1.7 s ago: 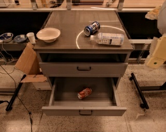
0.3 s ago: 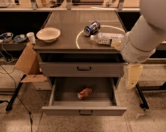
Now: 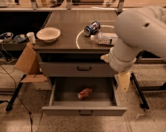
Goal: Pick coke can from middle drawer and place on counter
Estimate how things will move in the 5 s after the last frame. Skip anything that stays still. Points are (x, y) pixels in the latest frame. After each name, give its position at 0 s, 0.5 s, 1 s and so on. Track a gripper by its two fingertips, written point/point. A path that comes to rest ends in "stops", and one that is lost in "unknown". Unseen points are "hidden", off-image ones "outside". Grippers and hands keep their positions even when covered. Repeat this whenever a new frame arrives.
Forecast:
robot gripper with yellow fingers: (101, 57)/(123, 92) (89, 72)/(116, 98) (85, 78)/(114, 101) (85, 79)/(114, 102) (80, 81)/(109, 101) (73, 84)/(101, 100) (67, 84)/(93, 98) (68, 82)/(91, 97) (70, 82)/(91, 96) (71, 83)/(91, 96) (71, 86)/(91, 97)

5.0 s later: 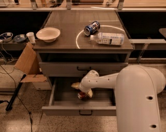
red coke can: (85, 93) (85, 93) (85, 94) (86, 94) (88, 95) (90, 96) (89, 93) (89, 89) (91, 84) (94, 79) (96, 75)
robot gripper with yellow fingers: (71, 86)/(91, 97) (74, 90)/(89, 98) (76, 94)/(87, 98) (77, 95)/(87, 100) (79, 96)/(89, 101) (81, 97)/(91, 103) (79, 94)/(90, 101) (78, 90)/(90, 97) (79, 84)/(92, 92) (82, 80)/(96, 88) (84, 77)/(100, 83)

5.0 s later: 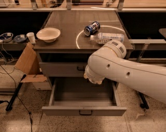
red coke can: (96, 75) (92, 71) (88, 67) (81, 55) (77, 44) (70, 39) (63, 34) (66, 34) (70, 35) (74, 36) (75, 36)
robot gripper with yellow fingers: (84, 77)/(100, 83) (79, 72)/(95, 80) (75, 68)/(91, 76) (67, 57)/(84, 64) (63, 45)/(81, 53) (56, 39)/(74, 47) (49, 34)/(66, 40) (52, 34)/(68, 42) (57, 35)/(72, 43) (62, 36)/(76, 44) (63, 37)/(77, 44)

